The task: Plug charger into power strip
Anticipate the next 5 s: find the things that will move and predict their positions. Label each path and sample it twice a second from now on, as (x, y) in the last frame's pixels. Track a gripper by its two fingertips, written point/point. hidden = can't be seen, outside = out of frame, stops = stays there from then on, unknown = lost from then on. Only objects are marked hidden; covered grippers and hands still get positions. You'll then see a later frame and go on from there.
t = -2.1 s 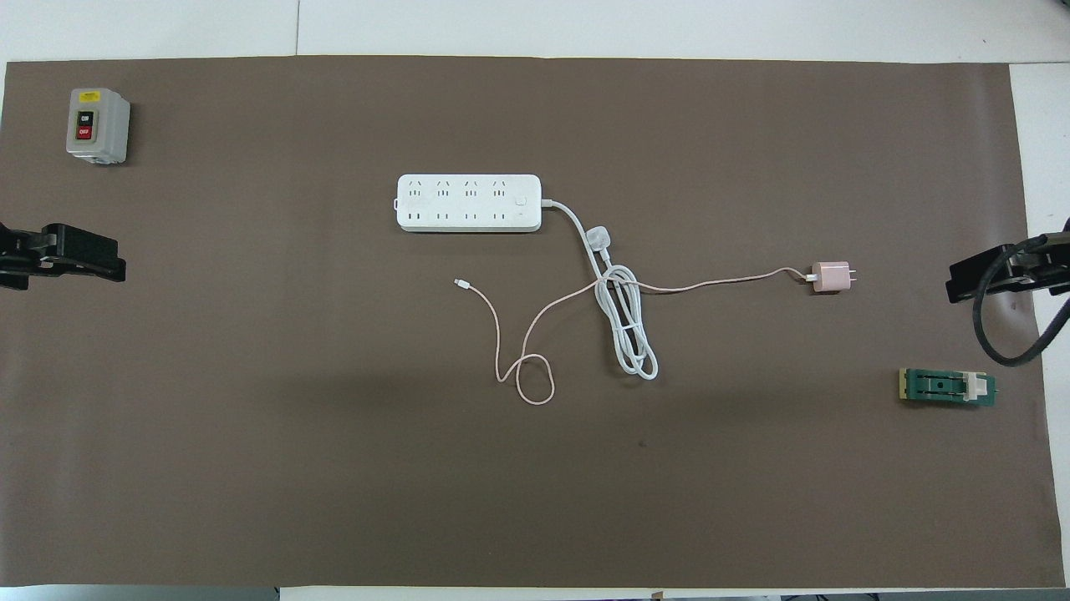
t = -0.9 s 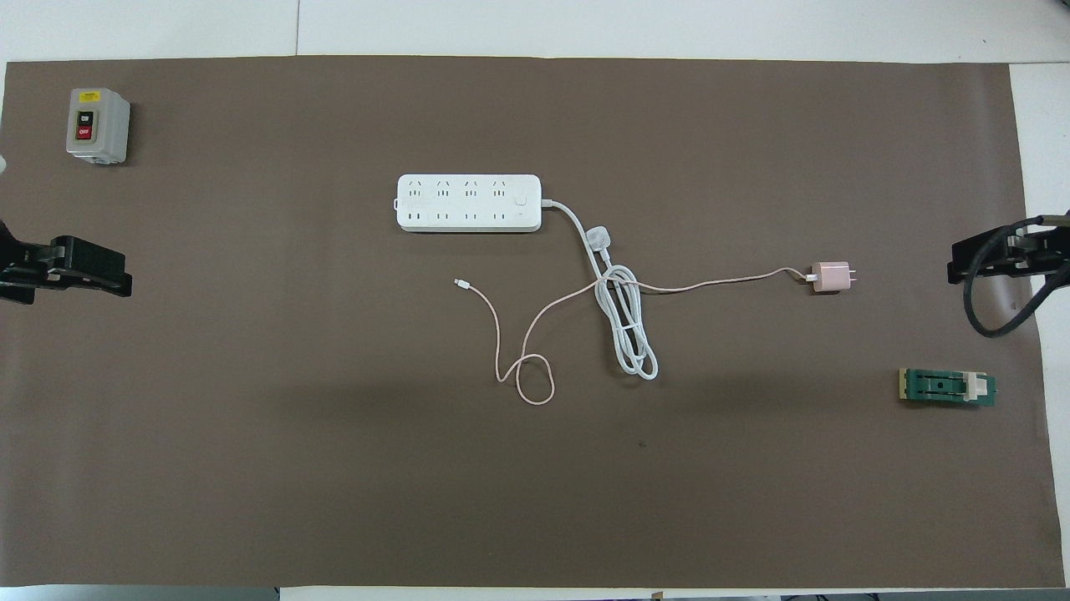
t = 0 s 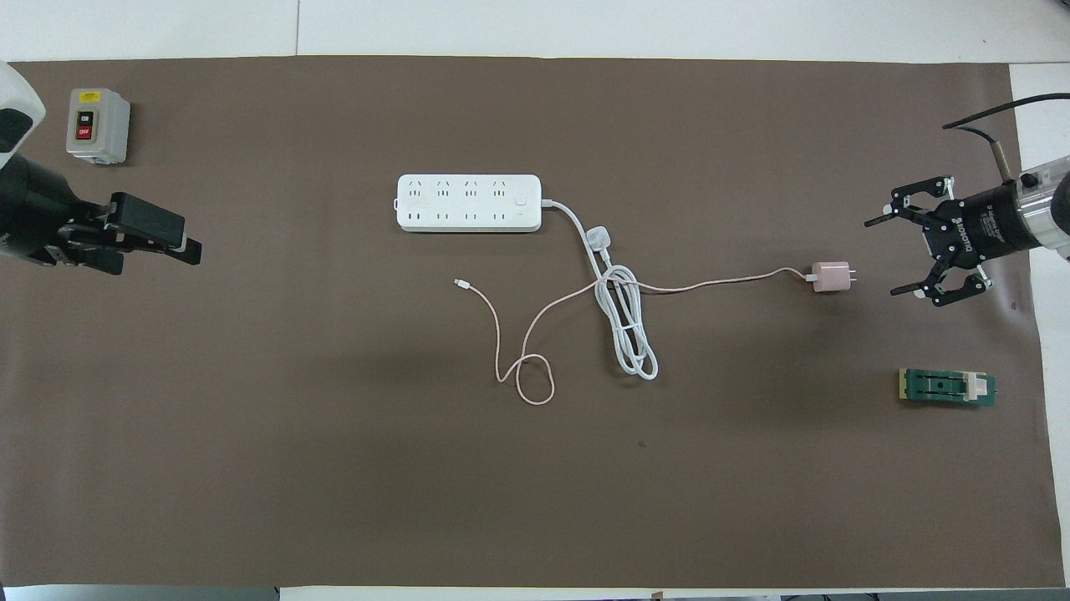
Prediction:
pink charger with cable: (831, 275) (831, 275) (831, 275) (831, 275) (831, 276) (831, 282) (826, 261) (776, 240) (698, 223) (588, 209) (533, 208)
robot's left gripper: (188, 254)/(112, 265) (270, 224)/(215, 240) (334, 176)/(306, 209) (390, 148)/(390, 180) (426, 187)/(430, 211) (452, 190)/(460, 216) (463, 194)/(470, 221) (464, 194)/(471, 221) (455, 192)/(463, 219) stops
robot's right gripper: (895, 289)/(870, 227) (860, 287)/(847, 229) (843, 300)/(830, 244) (842, 308)/(829, 252) (838, 307)/(828, 258) (833, 296)/(827, 267) (827, 273)/(819, 243) (764, 250)/(754, 216) (655, 230)/(648, 194) (575, 231)/(569, 194) (516, 224)/(510, 188)

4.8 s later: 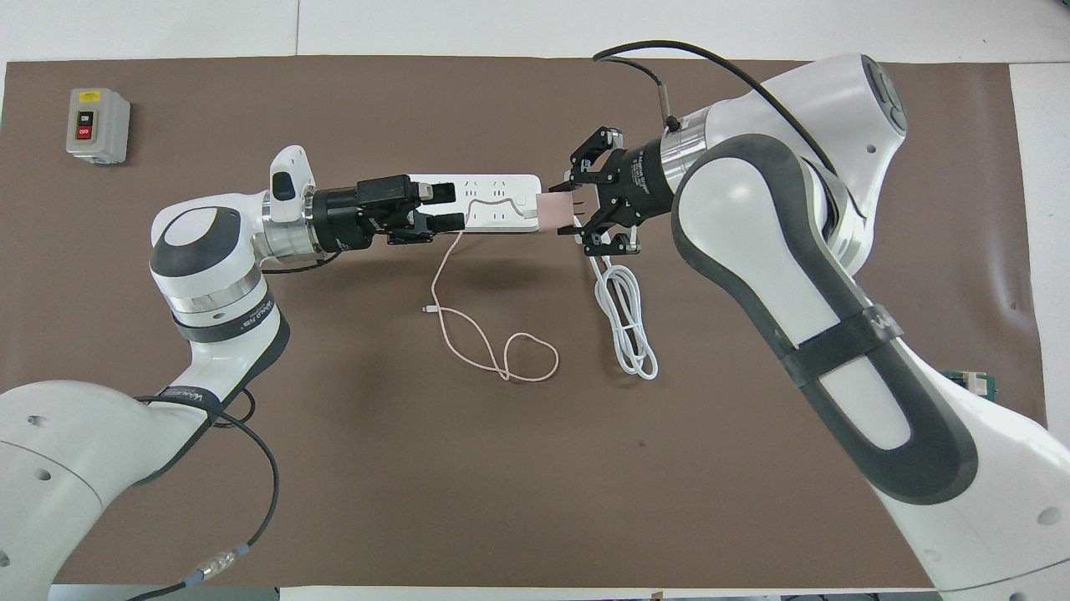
pink charger with cable: (555, 209) (511, 206) (492, 203) (488, 202) (488, 202) (488, 202) (468, 196) (430, 185) (326, 172) (212, 219) (143, 246)
robot's left gripper: (452, 191)/(461, 218) (456, 195)/(464, 222) (464, 197)/(472, 224) (476, 207)/(483, 225) (479, 195)/(486, 212) (480, 185)/(488, 201) (490, 185)/(493, 191) (442, 172)/(443, 176) (332, 157)/(327, 165) (216, 209)/(203, 217) (129, 246)/(107, 252)
robot's right gripper: (534, 227)/(528, 191) (509, 218)/(504, 183) (498, 222)/(492, 186) (497, 220)/(492, 183) (498, 219)/(492, 183) (498, 219)/(493, 183) (498, 216)/(493, 180) (516, 208)/(516, 146) (575, 187)/(577, 118) (657, 193)/(650, 120) (772, 219)/(738, 152)

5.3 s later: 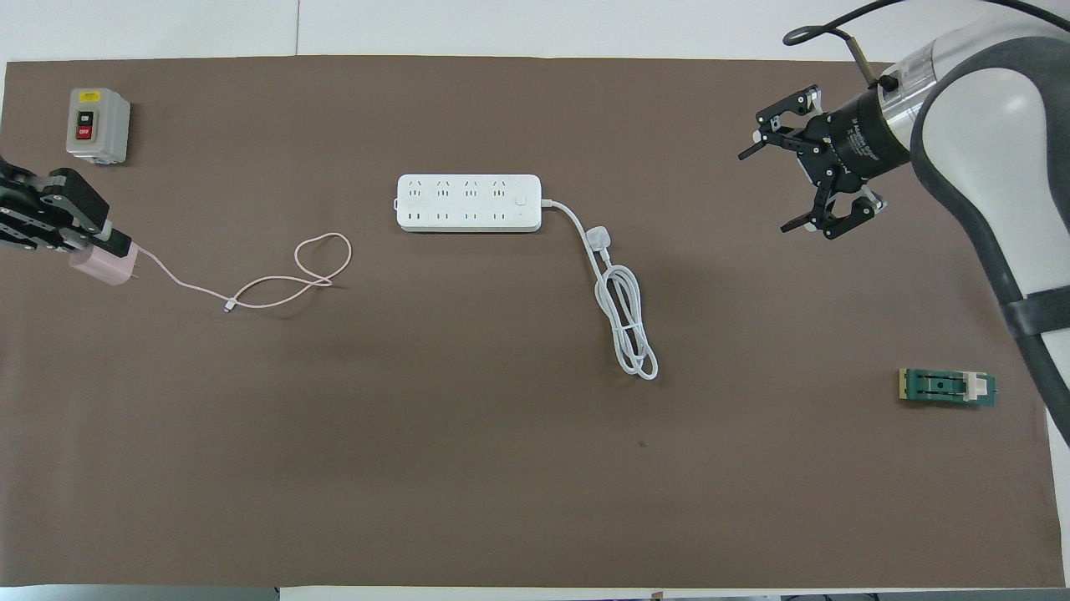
pink charger with cable: (104, 260) (53, 262) (33, 264) (115, 234) (239, 194) (331, 175) (378, 192) (408, 205) stops
robot's left gripper: (93, 249)/(69, 254) (72, 248)/(45, 253) (43, 251)/(14, 258) (83, 229)/(55, 245) (257, 176)/(242, 197) (330, 166)/(323, 187) (370, 178)/(366, 199) (401, 194)/(399, 214) (394, 191)/(392, 211) (395, 192)/(393, 212) (400, 199)/(397, 219)
robot's right gripper: (822, 227)/(770, 173) (914, 212)/(839, 194) (997, 228)/(910, 233) (1025, 262)/(935, 273) (1025, 253)/(935, 261) (1026, 259)/(937, 264) (1033, 271)/(942, 277) stops

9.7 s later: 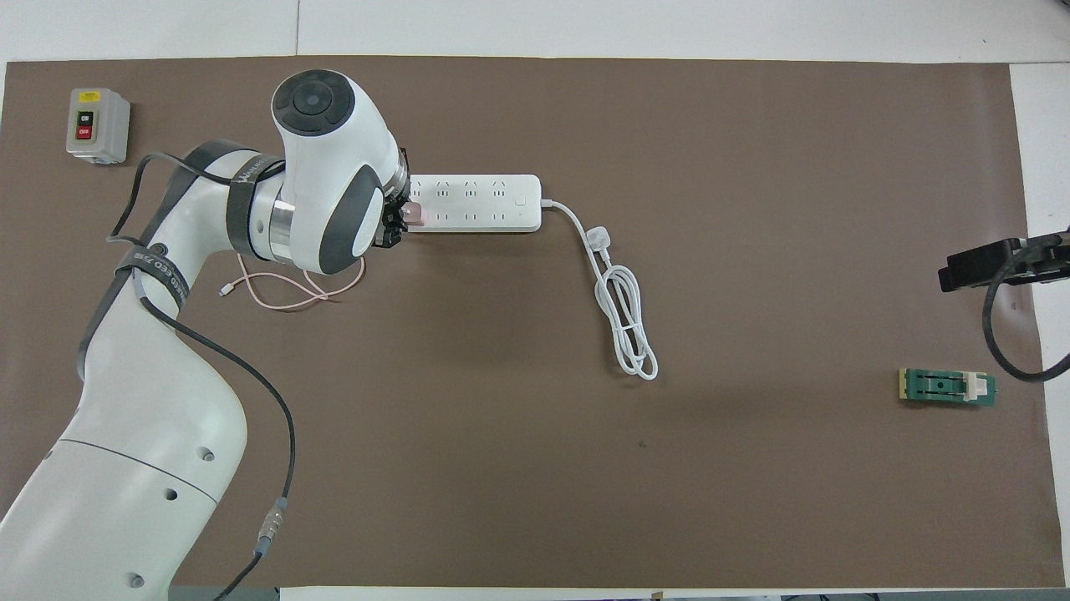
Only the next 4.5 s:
robot's left gripper: (389, 201)/(384, 234) (293, 128)/(278, 195) (176, 142)/(121, 205) (145, 165)/(70, 210) (151, 179)/(67, 203) (94, 202)/(1, 228) (99, 236)/(4, 260) (121, 275)/(29, 287) (125, 253)/(33, 262) (127, 261)/(35, 269)

